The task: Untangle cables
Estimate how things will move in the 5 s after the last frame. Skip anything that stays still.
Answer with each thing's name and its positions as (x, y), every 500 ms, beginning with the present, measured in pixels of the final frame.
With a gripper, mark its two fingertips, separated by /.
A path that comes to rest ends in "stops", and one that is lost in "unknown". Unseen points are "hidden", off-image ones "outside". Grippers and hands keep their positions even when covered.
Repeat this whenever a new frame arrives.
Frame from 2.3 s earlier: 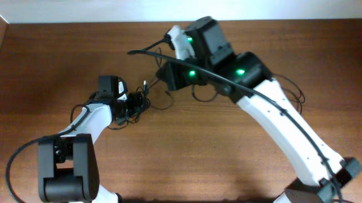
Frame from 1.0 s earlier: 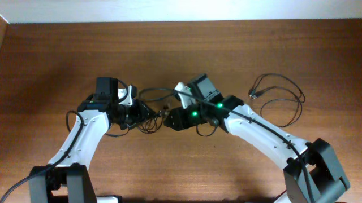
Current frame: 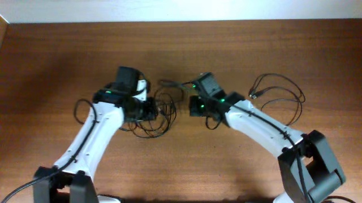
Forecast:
long black cable: (152, 119) (149, 120) (146, 122) (146, 124) (146, 123) (149, 117) (149, 120) (144, 110) (134, 108) (135, 112) (138, 112)
shorter black cable: (162, 113) (164, 111) (163, 115) (162, 117) (162, 117) (161, 113) (156, 120) (156, 114) (149, 115) (147, 118) (150, 117)
robot's left gripper: (146, 114)/(156, 113) (156, 120)/(161, 121) (154, 135)/(158, 136) (161, 122)/(166, 123) (167, 122)/(170, 122) (166, 90)/(166, 90) (156, 121)/(156, 121) (149, 77)/(149, 77) (115, 66)/(115, 66) (130, 62)/(130, 62) (140, 71)/(140, 71)
robot's right gripper: (190, 106)/(201, 106) (202, 103)/(227, 107) (203, 102)/(227, 106) (203, 102)/(227, 106) (203, 102)/(227, 106) (201, 100)/(225, 104) (174, 112)/(189, 108) (168, 99)/(184, 103) (159, 98)/(168, 107) (144, 114)/(152, 118) (148, 106)/(159, 101)

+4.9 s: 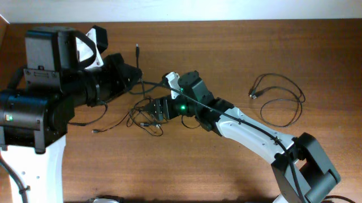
long black cable: (137, 113) (142, 111) (145, 116) (158, 129) (167, 127) (170, 119) (171, 118) (175, 117) stops
shorter black cable: (149, 117) (155, 114) (159, 114) (174, 114) (181, 113) (187, 107) (188, 104) (189, 102) (189, 105) stops
robot's left gripper: (138, 71)/(138, 71) (152, 71)/(152, 71) (109, 59)/(109, 59) (110, 85)/(133, 74) (145, 97)/(161, 94) (144, 104)/(154, 102) (157, 107)/(168, 102) (158, 93)/(173, 90) (168, 94)/(175, 86) (159, 100)/(164, 90) (166, 106)/(173, 94)
robot's right gripper: (146, 107)/(161, 102) (146, 98)/(154, 94) (159, 100)/(159, 100) (179, 108)/(179, 108) (184, 96)/(184, 96) (192, 85)/(192, 85) stops

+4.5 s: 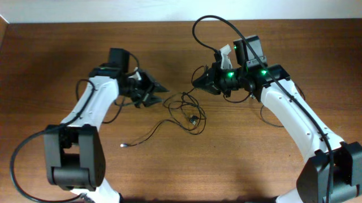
long black cable: (174, 119) (174, 119) (166, 115) (157, 110) (155, 113) (159, 115) (159, 115) (158, 114) (157, 113) (159, 109) (166, 100)
shorter black cable: (189, 105) (189, 105) (185, 103) (179, 100) (180, 107) (179, 117) (178, 116) (177, 114) (175, 111) stops
robot's left gripper: (162, 99)/(167, 91) (165, 107)/(172, 94) (155, 98)/(155, 98) (118, 98)/(118, 98) (142, 81)/(142, 81) (157, 88)/(157, 88) (157, 88)/(157, 88) (155, 88)/(155, 88) (143, 92)/(143, 92) stops
robot's right gripper: (194, 84)/(194, 84) (194, 84)/(194, 84) (198, 87)/(198, 87) (233, 98)/(233, 98) (220, 91)/(221, 91) (187, 104)/(203, 106) (164, 102)/(171, 107) (173, 88)/(174, 88) (191, 72)/(199, 73) (175, 92)/(190, 91) (181, 96)/(181, 96)

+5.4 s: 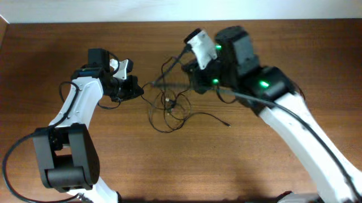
long black cable: (171, 93) (226, 64) (282, 57) (285, 90) (294, 102) (294, 105) (287, 106) (285, 104) (283, 103) (282, 101) (281, 98)
shorter black cable: (175, 111) (176, 104) (171, 100) (159, 106) (154, 107) (155, 107) (155, 107) (155, 107) (155, 107) (156, 107) (161, 111)
robot's left gripper: (143, 92)/(143, 92) (142, 93)/(142, 93) (138, 95)/(138, 95) (114, 108)/(114, 108) (118, 106)/(118, 106) (123, 104)/(123, 104) (123, 104)/(123, 104) (123, 104)/(123, 104) (123, 104)/(123, 104) (128, 102)/(129, 102) (119, 107)/(129, 97)
robot's right gripper: (183, 68)/(183, 68) (233, 45)/(233, 45) outside outside (324, 30)/(325, 30) (290, 77)/(290, 78) (270, 90)/(292, 102) (265, 84)/(285, 94) (259, 79)/(282, 89) (213, 95)/(233, 100) (157, 100)/(175, 89)

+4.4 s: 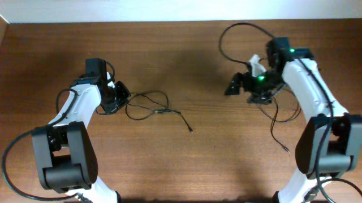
long black cable: (282, 101) (281, 98) (281, 95) (281, 92) stops
shorter black cable: (155, 107) (160, 111) (164, 114) (169, 118) (165, 123) (164, 127) (165, 127) (166, 128) (165, 118) (209, 86) (244, 61)
robot's left gripper: (128, 102)/(128, 102) (126, 106)/(139, 95) (113, 111)/(129, 94) stops
robot's right gripper: (226, 93)/(247, 101) (165, 101)/(183, 92) (148, 107)/(158, 99) (158, 122)/(168, 114) (160, 129)/(168, 116) (166, 134)/(167, 133) (157, 134)/(162, 120) (159, 134)/(160, 130) (159, 116)/(159, 116) (222, 25)/(223, 25) (251, 50)/(256, 49)

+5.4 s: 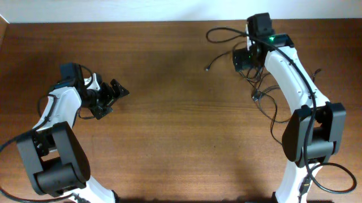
robot's left gripper: (113, 110)/(129, 93) (114, 112)/(132, 98) (126, 115)/(146, 107) (121, 106)/(143, 99) (99, 92)/(130, 95) (112, 94)/(142, 103) (112, 113)/(143, 121) (107, 122)/(137, 126) stops
robot's right gripper: (239, 63)/(266, 58) (240, 66)/(266, 62) (240, 66)/(266, 62) (240, 66)/(266, 62) (240, 66)/(266, 62) (240, 66)/(266, 62) (240, 67)/(266, 62) (240, 67)/(266, 62) (240, 67)/(266, 62) (239, 67)/(265, 62) (201, 65)/(228, 53)

